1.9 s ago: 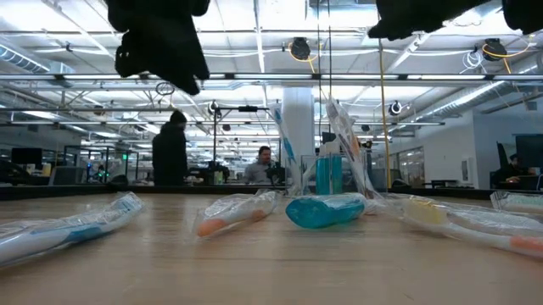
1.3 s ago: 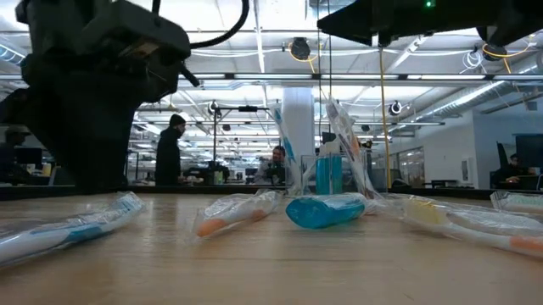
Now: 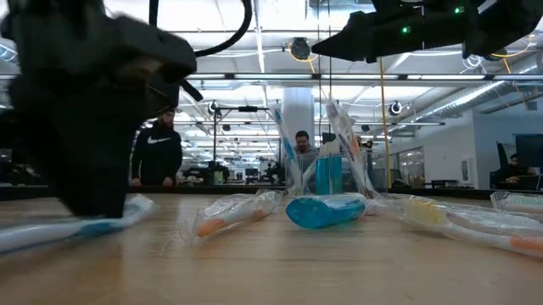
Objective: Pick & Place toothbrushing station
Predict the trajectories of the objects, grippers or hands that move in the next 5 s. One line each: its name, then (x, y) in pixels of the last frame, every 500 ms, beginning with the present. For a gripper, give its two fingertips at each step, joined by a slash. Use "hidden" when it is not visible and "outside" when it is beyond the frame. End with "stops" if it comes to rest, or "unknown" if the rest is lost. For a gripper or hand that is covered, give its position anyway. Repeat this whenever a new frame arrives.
wrapped blue and white toothbrush: (66, 230) (78, 227) (90, 225) (95, 216) (150, 165) (234, 110) (273, 104) (286, 121) (299, 137) (306, 152) (308, 157)
robot's left gripper: (87, 227)/(108, 225) (148, 199)/(171, 193) (129, 216)/(152, 213) (140, 226)/(143, 227) (203, 157)/(204, 157) (283, 62)/(283, 62) (298, 61)/(298, 61) (320, 32)/(321, 31) (322, 83)/(322, 83) (319, 120)/(320, 120) (316, 135)/(318, 135)
robot's right gripper: (315, 49)/(320, 50) (309, 37)/(312, 39) (309, 37)/(312, 39) (309, 37)/(312, 39) (309, 37)/(312, 39) (315, 81)/(316, 83) (370, 102)/(369, 108) (381, 111)/(378, 117) stops

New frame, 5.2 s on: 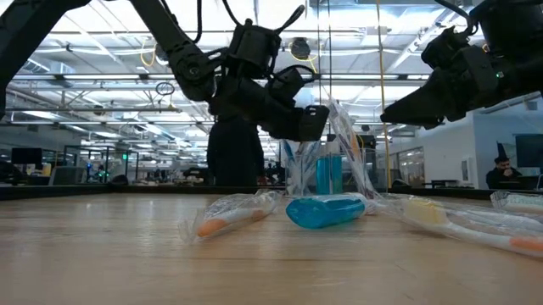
small blue mouthwash bottle: (327, 210) (327, 210) (327, 210) (327, 210) (327, 210) (325, 210) (313, 209) (313, 209) (314, 209) (318, 210) (318, 206)
robot's left gripper: (311, 135)/(316, 136) (306, 88)/(318, 87) (314, 49)/(320, 27) (341, 52)/(349, 37) (332, 162)/(345, 151) (340, 200)/(363, 191) (330, 205)/(342, 203) (299, 138)/(285, 135) (283, 195)/(257, 202) (300, 207)/(274, 217) (291, 213)/(276, 219)
robot's right gripper: (385, 111)/(382, 117) (383, 106)/(380, 110) (376, 104)/(375, 109) (374, 105)/(373, 109) (375, 112)/(374, 116) (375, 113)/(374, 116) (375, 115)/(374, 118) stops

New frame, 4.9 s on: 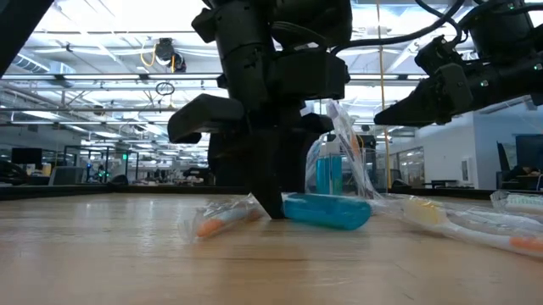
small blue mouthwash bottle: (319, 210) (312, 191) (306, 105) (309, 113) (312, 121) (312, 125) (312, 130) (320, 123) (330, 113) (344, 99) (364, 79)
robot's left gripper: (294, 212)/(275, 219) (285, 183)/(272, 189) (294, 82)/(285, 91) (290, 91)/(282, 98) (305, 101)/(297, 108) (306, 105)/(296, 111) (307, 110)/(298, 116) (320, 107)/(311, 113) (331, 89)/(321, 95) (334, 79)/(325, 86) (357, 50)/(348, 60)
robot's right gripper: (376, 117)/(375, 120) (376, 118)/(375, 121) (376, 118)/(375, 121) (376, 119)/(375, 122) (377, 120)/(376, 122) (377, 120)/(376, 122) (377, 120)/(376, 122) (377, 120)/(375, 122) (377, 120)/(375, 122) (369, 75)/(368, 84) (372, 64)/(368, 82)

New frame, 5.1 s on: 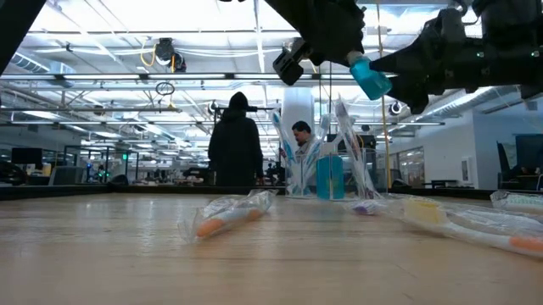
small blue mouthwash bottle: (368, 75) (375, 67) (378, 64) (376, 67) (376, 68) (375, 69) (376, 66) (379, 64) (381, 62) (383, 60) (386, 57)
robot's left gripper: (359, 50)/(350, 59) (364, 44)/(356, 54) (367, 40)/(357, 53) (367, 38)/(358, 54) (354, 36)/(345, 56) (325, 7)/(323, 28) (303, 6)/outside (349, 37)/(352, 24) (360, 41)/(365, 29) (361, 35)/(367, 23) (366, 44)/(375, 28)
robot's right gripper: (370, 65)/(367, 83) (372, 72)/(368, 85) (369, 78)/(367, 84) (369, 78)/(367, 83) (369, 79)/(367, 84) (369, 83)/(368, 88) (369, 80)/(368, 85) (373, 75)/(370, 80) (374, 80)/(371, 85) (373, 76)/(370, 81) (373, 69)/(370, 74)

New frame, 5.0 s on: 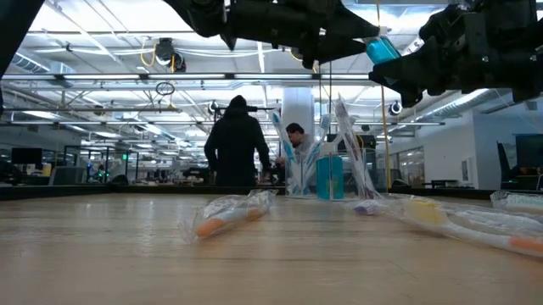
small blue mouthwash bottle: (386, 57) (386, 57) (385, 57) (357, 56) (298, 86) (309, 113) (317, 129) (319, 127) (323, 127) (329, 141) (333, 164)
clear plastic organizer with toiletries: (331, 174) (331, 174) (331, 174) (331, 174) (331, 174) (337, 174) (342, 175) stops
robot's left gripper: (366, 44)/(375, 28) (369, 44)/(378, 29) (372, 40)/(375, 33) (357, 34)/(360, 27) (297, 69)/(302, 65) (308, 113)/(316, 112) (312, 114)/(320, 111) (315, 104)/(323, 100) (322, 107)/(329, 103) (328, 129)/(335, 127) (325, 135)/(336, 133)
robot's right gripper: (373, 69)/(370, 74) (373, 71)/(370, 76) (373, 71)/(370, 76) (374, 71)/(369, 80) (375, 82)/(370, 90) stops

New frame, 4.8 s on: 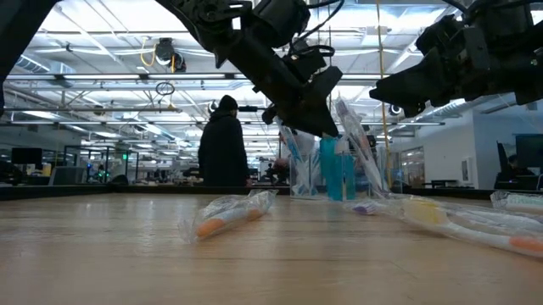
small blue mouthwash bottle: (330, 157) (337, 175) stops
wrapped green and white toothbrush: (523, 202) (523, 202) (523, 202) (523, 203) (524, 203) (525, 204) (481, 169) (372, 82) (369, 117) (369, 139) (367, 141)
robot's left gripper: (328, 134)/(335, 132) (322, 124)/(336, 121) (270, 52)/(276, 46) (240, 71)/(245, 66) (239, 76)/(244, 73) (242, 74)/(245, 69) (245, 71)/(249, 65) (249, 65)/(253, 60) (249, 66)/(252, 60) (249, 66)/(253, 60) (254, 68)/(258, 55)
robot's right gripper: (376, 84)/(370, 93) (376, 83)/(370, 92) (371, 33)/(363, 46) (363, 68)/(359, 76) outside/(541, 176) outside (514, 194)/(514, 195) (345, 8)/(345, 8) (357, 78)/(357, 78) (363, 106)/(365, 108) (363, 68)/(369, 73)

